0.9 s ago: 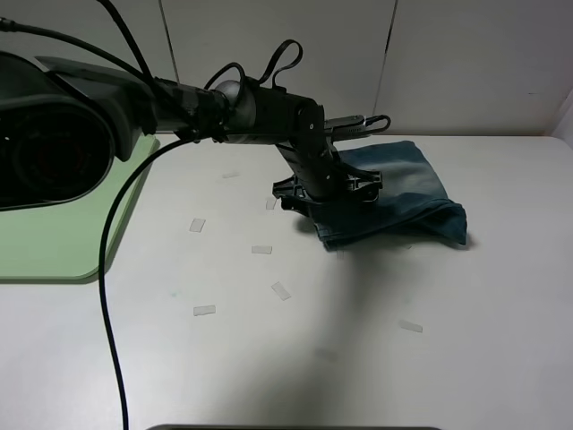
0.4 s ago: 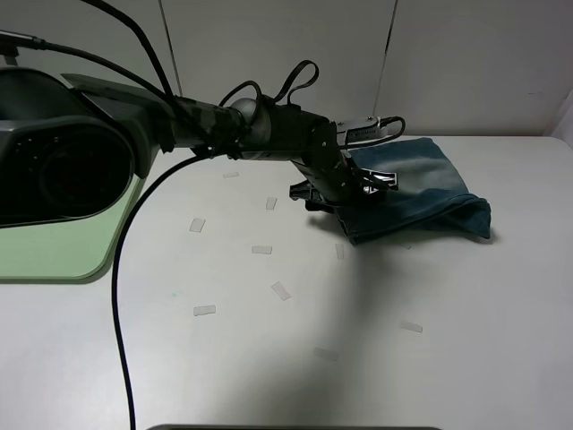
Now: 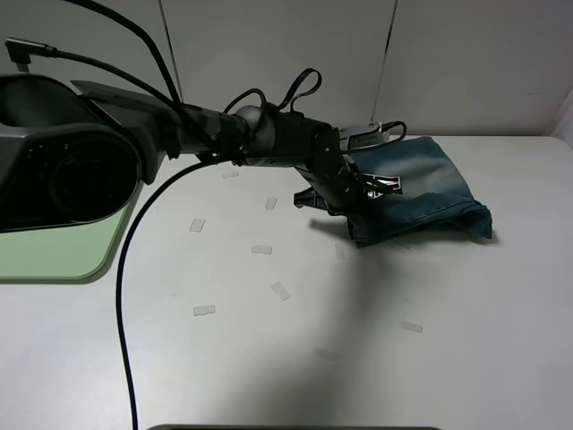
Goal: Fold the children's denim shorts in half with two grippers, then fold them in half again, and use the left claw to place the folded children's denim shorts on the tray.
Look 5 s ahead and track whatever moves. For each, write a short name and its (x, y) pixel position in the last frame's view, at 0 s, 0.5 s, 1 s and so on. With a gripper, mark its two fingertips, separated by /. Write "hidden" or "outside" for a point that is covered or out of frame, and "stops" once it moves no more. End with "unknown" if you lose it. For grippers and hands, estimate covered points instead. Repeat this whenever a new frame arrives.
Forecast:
folded denim shorts: (415, 192) (379, 208) (315, 202) (245, 185) (178, 174) (118, 174) (59, 175) (50, 177) (48, 188) stops
left black gripper: (366, 217)/(372, 214) (320, 224)/(327, 224) (260, 188)/(267, 188) (194, 155)/(201, 155) (126, 139)/(133, 139) (58, 148)/(63, 148) outside outside (0, 164)/(21, 161) outside outside

